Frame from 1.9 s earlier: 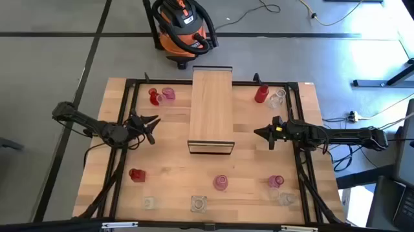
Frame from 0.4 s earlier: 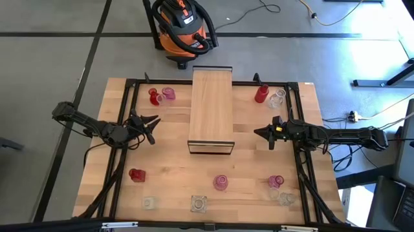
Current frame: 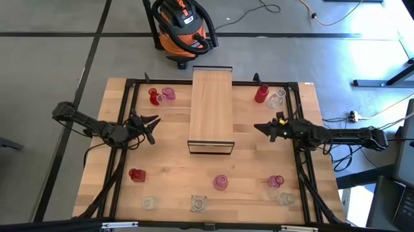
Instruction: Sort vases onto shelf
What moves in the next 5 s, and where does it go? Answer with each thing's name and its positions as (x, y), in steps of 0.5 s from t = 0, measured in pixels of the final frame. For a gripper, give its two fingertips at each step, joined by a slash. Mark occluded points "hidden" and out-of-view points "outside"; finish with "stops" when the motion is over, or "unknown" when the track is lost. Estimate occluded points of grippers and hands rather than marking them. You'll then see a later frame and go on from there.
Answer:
robot's left gripper: (159, 116)/(161, 119) (159, 116)/(161, 119) (159, 116)/(161, 119) (159, 116)/(161, 119) (144, 100)/(144, 101) (92, 85)/(87, 87) (112, 73)/(110, 77) (124, 64)/(126, 67) (131, 64)/(134, 66) (138, 63)/(141, 65) (135, 58)/(138, 61)
robot's right gripper: (254, 126)/(254, 126) (259, 116)/(259, 116) (272, 102)/(272, 102) (302, 87)/(302, 87) (277, 67)/(277, 67) (274, 48)/(274, 48) (263, 47)/(264, 45) (280, 52)/(285, 51) (278, 64)/(282, 63) (284, 76)/(288, 75) (284, 84)/(287, 84)

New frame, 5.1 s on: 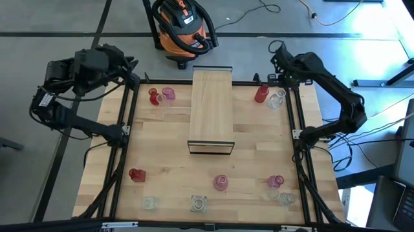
wide clear glass vase: (276, 99) (276, 99) (276, 99) (277, 99) (275, 98) (274, 98) (274, 99) (281, 100) (278, 90) (270, 77) (245, 62)
robot's left gripper: (135, 58)/(139, 61) (142, 60)/(144, 63) (144, 62)/(146, 65) (144, 62)/(147, 66) (146, 61)/(148, 64) (147, 61)/(149, 64) (147, 61)/(149, 64) (148, 59)/(151, 62) (148, 59)/(151, 62) (155, 59)/(157, 63) (160, 62)/(163, 66)
robot's right gripper: (283, 86)/(287, 85) (279, 94)/(283, 94) (283, 93)/(286, 94) (282, 95)/(285, 97) (277, 95)/(280, 97) (278, 97)/(279, 97) (280, 98)/(280, 98) (281, 98)/(281, 98) (283, 95)/(283, 95) (277, 68)/(277, 69) (244, 61)/(244, 61)

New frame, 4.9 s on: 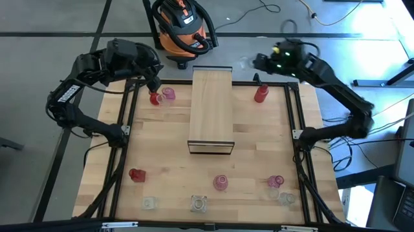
wide clear glass vase: (249, 63) (227, 61) (228, 66) (227, 74) (223, 78) stops
robot's left gripper: (161, 62)/(163, 66) (160, 63)/(162, 66) (158, 64)/(160, 67) (158, 63)/(160, 66) (158, 63)/(160, 66) (158, 63)/(160, 67) (159, 66)/(162, 69) (159, 66)/(162, 69) (159, 66)/(162, 69) (178, 80)/(179, 83) (201, 83)/(202, 84)
robot's right gripper: (252, 62)/(252, 62) (234, 57)/(234, 57) (233, 66)/(233, 66) (231, 70)/(231, 70) (227, 71)/(228, 71) (225, 69)/(226, 69) (224, 70)/(226, 70) (225, 71)/(226, 70) (223, 70)/(227, 70) (229, 64)/(233, 63) (235, 75)/(240, 73)

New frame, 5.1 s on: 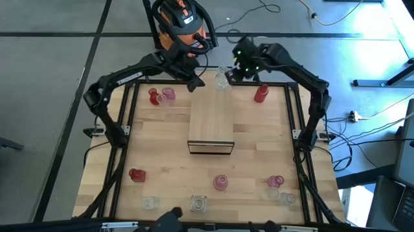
robot's left gripper: (204, 83)/(205, 85) (211, 78)/(212, 79) (214, 75)/(215, 76) (217, 76)/(218, 78) (216, 74)/(218, 75) (217, 70)/(218, 71) (217, 69)/(218, 71) (216, 66)/(217, 68) (195, 65)/(196, 67) (163, 86)/(164, 87) (153, 97)/(157, 101)
robot's right gripper: (234, 78)/(240, 76) (229, 80)/(234, 79) (229, 80)/(234, 78) (228, 77)/(234, 75) (228, 73)/(233, 72) (227, 70)/(233, 69) (229, 69)/(235, 68) (231, 68)/(237, 66) (239, 69)/(245, 67) (251, 70)/(258, 68) (250, 71)/(256, 68)

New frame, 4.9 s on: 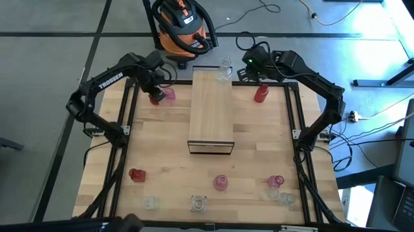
slim clear glass vase: (164, 105) (166, 104) (168, 103) (169, 102) (169, 102) (169, 102) (174, 99) (184, 89) (193, 86) (197, 94) (198, 100)
robot's left gripper: (154, 95)/(158, 99) (158, 95)/(163, 99) (159, 95)/(164, 98) (160, 92)/(165, 96) (162, 91)/(167, 94) (164, 97)/(165, 98) (167, 84)/(167, 84) (185, 72)/(185, 72) (188, 78)/(188, 78) (192, 85)/(192, 86) (195, 92)/(195, 93)

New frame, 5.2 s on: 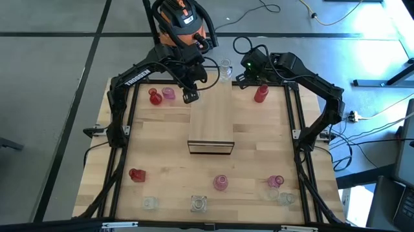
slim clear glass vase: (197, 101) (197, 101) (197, 101) (197, 101) (197, 101) (197, 101) (200, 97) (203, 94) (203, 91) stops
robot's left gripper: (195, 92)/(195, 93) (195, 92)/(195, 93) (195, 84)/(196, 87) (183, 82)/(185, 86) (183, 104)/(184, 105) (191, 105)/(191, 106) (198, 99)/(198, 100) (200, 93)/(200, 93) (201, 89)/(201, 90) stops
robot's right gripper: (249, 74)/(255, 71) (248, 75)/(254, 72) (248, 75)/(254, 72) (240, 80)/(245, 77) (210, 107)/(214, 104) (203, 105)/(207, 103) (205, 98)/(210, 97) (208, 92)/(213, 90) (203, 93)/(208, 92) (204, 92)/(210, 91) (209, 97)/(214, 96)

